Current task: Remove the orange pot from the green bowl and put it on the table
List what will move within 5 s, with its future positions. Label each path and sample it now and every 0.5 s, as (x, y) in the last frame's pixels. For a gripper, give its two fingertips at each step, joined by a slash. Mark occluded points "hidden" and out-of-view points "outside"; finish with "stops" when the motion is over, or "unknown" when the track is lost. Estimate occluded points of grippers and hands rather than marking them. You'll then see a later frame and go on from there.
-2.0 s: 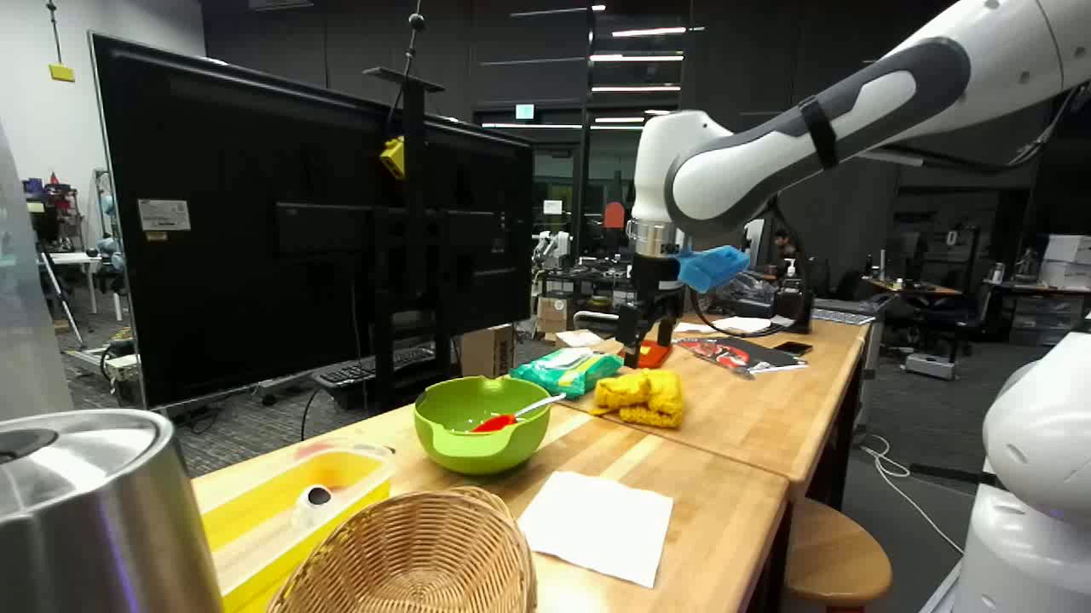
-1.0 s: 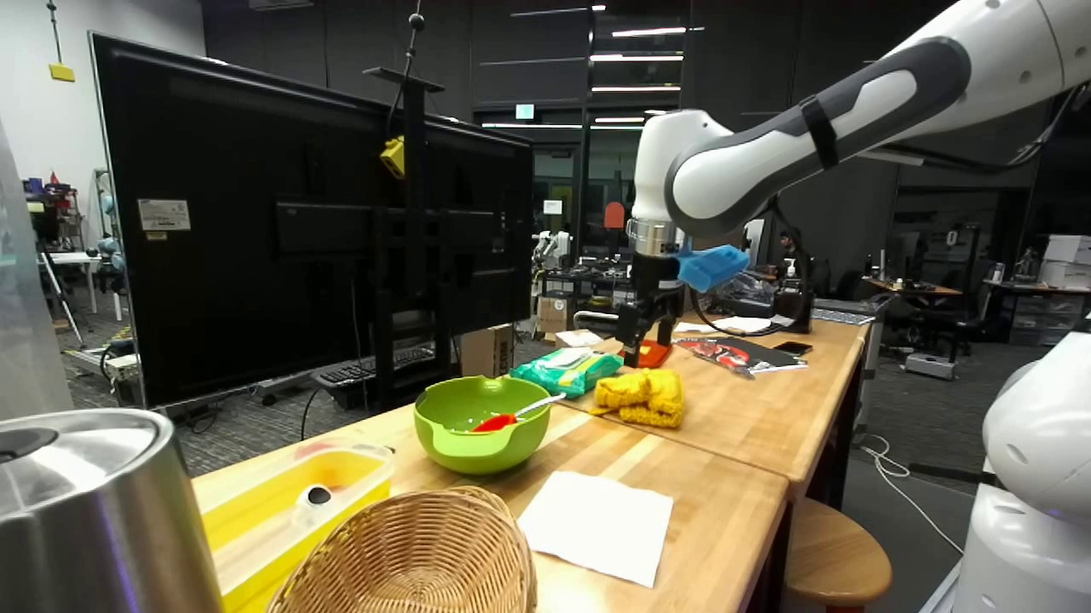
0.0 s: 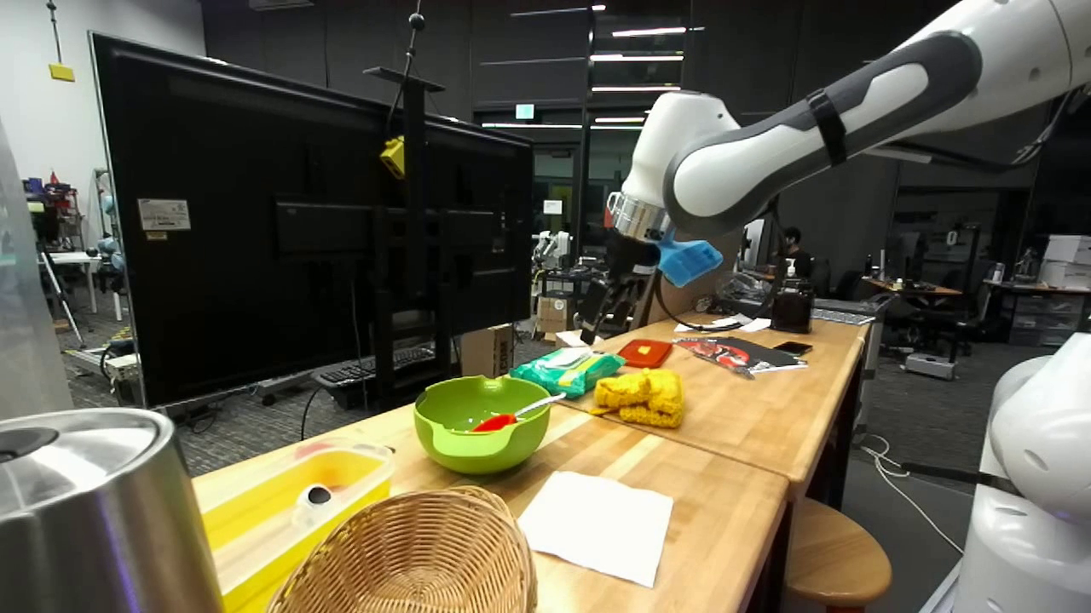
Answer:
gripper: (615, 324)/(587, 339) (559, 338)/(530, 346) (560, 341)/(534, 348) (564, 337)/(552, 344) (549, 360)/(554, 367) (525, 368)/(537, 378) (523, 367)/(537, 378) (522, 374)/(535, 385) (518, 386)/(530, 398) stops

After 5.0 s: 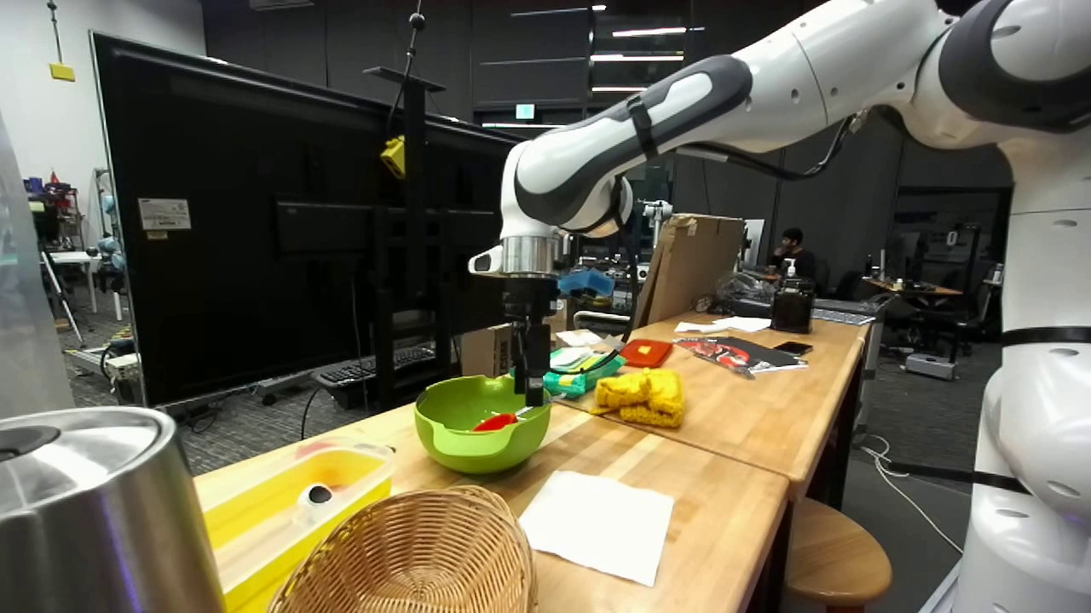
small orange pot with grey handle: (505, 426) (505, 426) (505, 426) (505, 426) (505, 426) (503, 425) (498, 422) (492, 390) (492, 359) (525, 338) (561, 353)
gripper: (522, 392)/(534, 403) (525, 395)/(537, 406) (529, 401)/(540, 411) (530, 403)/(538, 410) (535, 404)/(536, 406) (535, 401)/(537, 402) (531, 397)/(533, 398) (519, 377)/(519, 379) (525, 333)/(525, 335) (562, 313)/(561, 315) (597, 333)/(595, 335)

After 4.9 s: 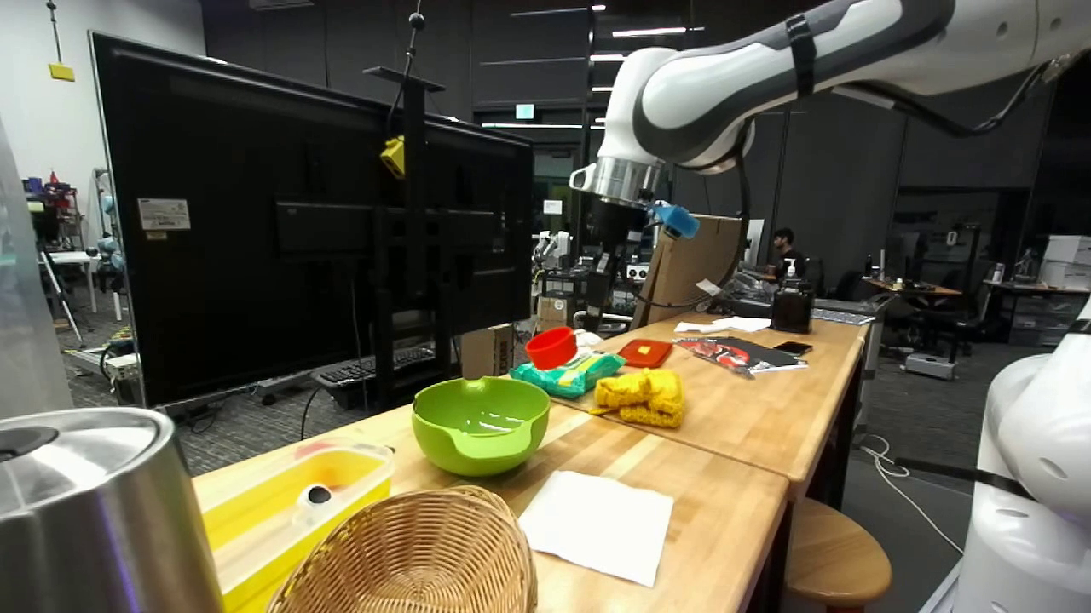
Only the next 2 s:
small orange pot with grey handle: (557, 346) (570, 374) (569, 397) (566, 418) (571, 423)
gripper: (591, 326)/(590, 328) (603, 357)/(600, 360) (602, 391)/(599, 394) (597, 409)/(592, 413) (595, 391)/(577, 403)

